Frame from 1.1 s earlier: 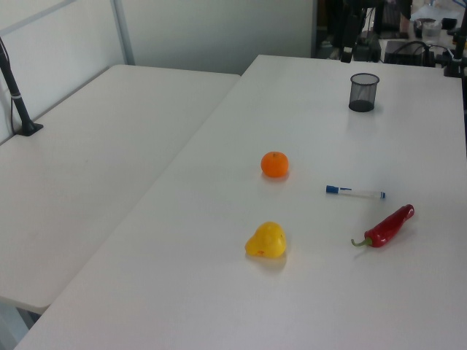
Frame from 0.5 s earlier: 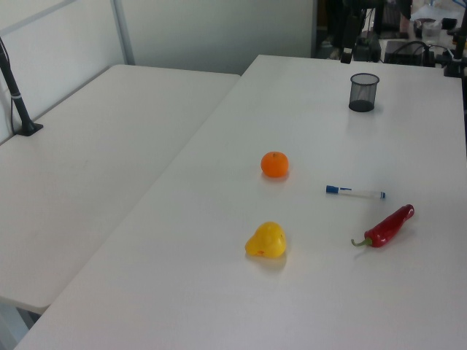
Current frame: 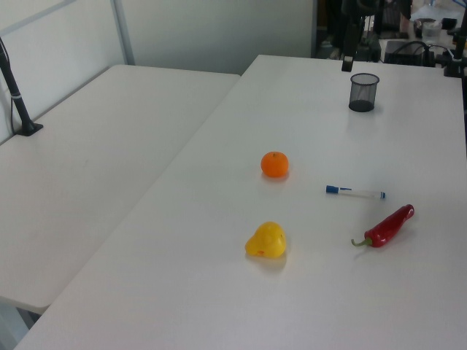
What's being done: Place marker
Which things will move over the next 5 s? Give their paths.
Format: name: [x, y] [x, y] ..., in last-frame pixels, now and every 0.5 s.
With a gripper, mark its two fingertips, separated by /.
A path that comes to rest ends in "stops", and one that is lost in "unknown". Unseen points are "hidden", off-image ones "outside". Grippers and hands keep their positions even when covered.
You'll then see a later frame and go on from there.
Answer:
white marker with blue cap: [355, 192] [355, 192] [355, 192] [355, 192] [355, 192] [355, 190] [355, 182] [370, 135] [380, 100] [382, 74] [373, 53]
gripper: [350, 60]/[345, 72] [346, 109]/[345, 126] [346, 144]/[346, 163] [341, 165]/[340, 185] [342, 178]/[341, 193] [344, 188]/[343, 192] [342, 183]/[342, 187] [355, 134]/[354, 138] [372, 89]/[371, 92] [370, 72]/[368, 74] [363, 47]/[361, 49]

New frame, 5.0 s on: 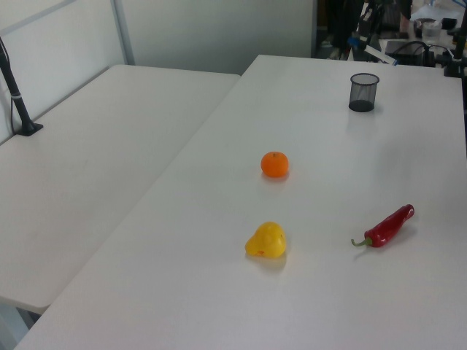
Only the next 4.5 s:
white marker with blue cap: [372, 52] [368, 40] [362, 53] [357, 68] [358, 75] [361, 87] stops
gripper: [363, 47]/[361, 48] [361, 31]/[359, 33] [352, 40]/[350, 42] [351, 59]/[348, 61] [352, 67]/[349, 70] [355, 64]/[347, 72] [359, 49]/[344, 63] [363, 33]/[344, 42] [358, 37]/[340, 46] [354, 50]/[341, 61]

